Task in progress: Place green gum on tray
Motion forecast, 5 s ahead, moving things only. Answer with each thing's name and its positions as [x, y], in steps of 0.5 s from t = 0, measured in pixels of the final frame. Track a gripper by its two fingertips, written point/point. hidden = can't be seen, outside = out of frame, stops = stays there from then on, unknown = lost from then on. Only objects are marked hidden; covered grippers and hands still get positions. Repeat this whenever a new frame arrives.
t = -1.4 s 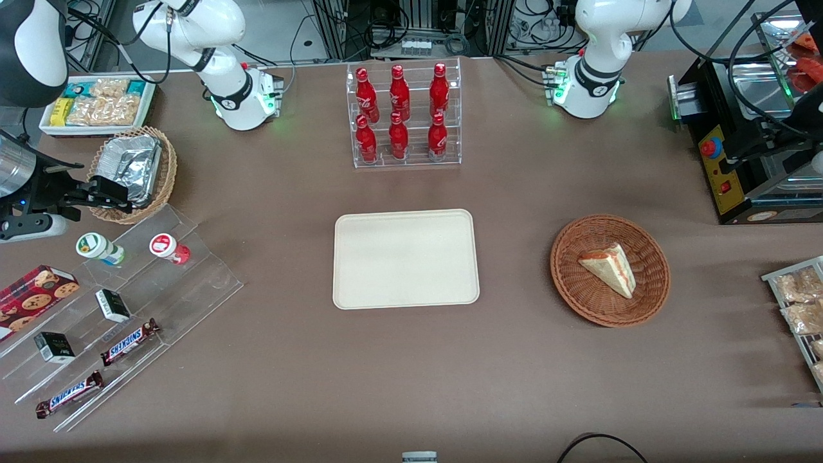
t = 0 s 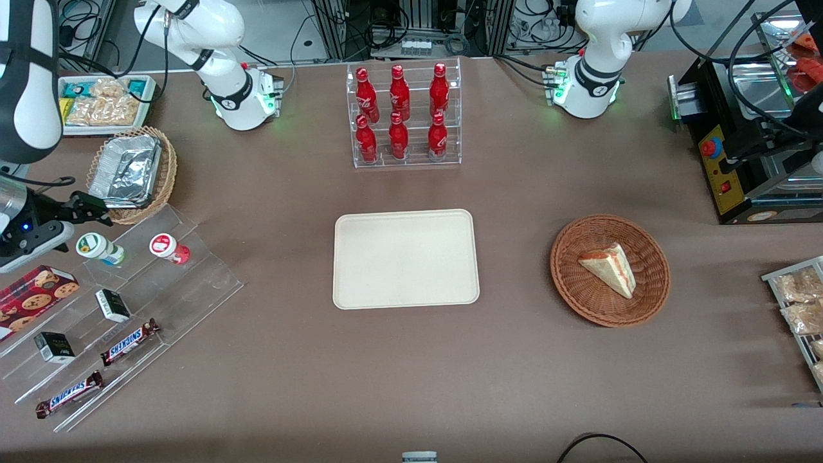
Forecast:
white gum bottle with green label: [99, 248] [99, 248] [99, 248] [99, 248] [99, 248] [102, 251] [139, 252] [210, 253] [286, 256] [352, 257] [388, 257]
gripper: [69, 247]/[109, 224] [56, 263]/[91, 232] [65, 260]/[97, 231] [75, 259]/[106, 231] [87, 255]/[107, 238] [86, 258]/[107, 241] [120, 259]/[142, 242] [195, 252]/[218, 239] [274, 255]/[298, 246] [338, 254]/[361, 250] [380, 255]/[402, 254]

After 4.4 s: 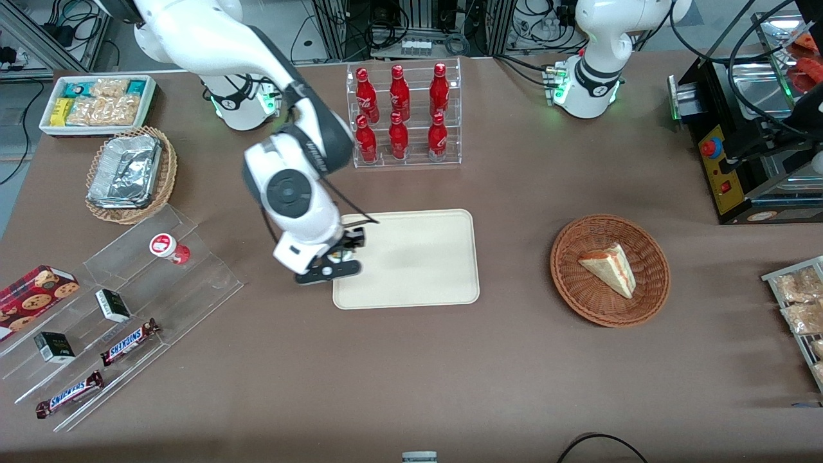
white gum bottle with green label: [345, 257] [388, 257] hidden hidden hidden hidden hidden [404, 260] stops
gripper: [328, 254]/[351, 249] [375, 255]/[397, 253] [392, 258]/[413, 257] [394, 259]/[415, 258] [391, 259]/[418, 257] [387, 259]/[421, 256] [386, 257]/[420, 254] [353, 232]/[391, 227] [310, 229]/[350, 221] [249, 236]/[290, 225] [189, 242]/[232, 234]

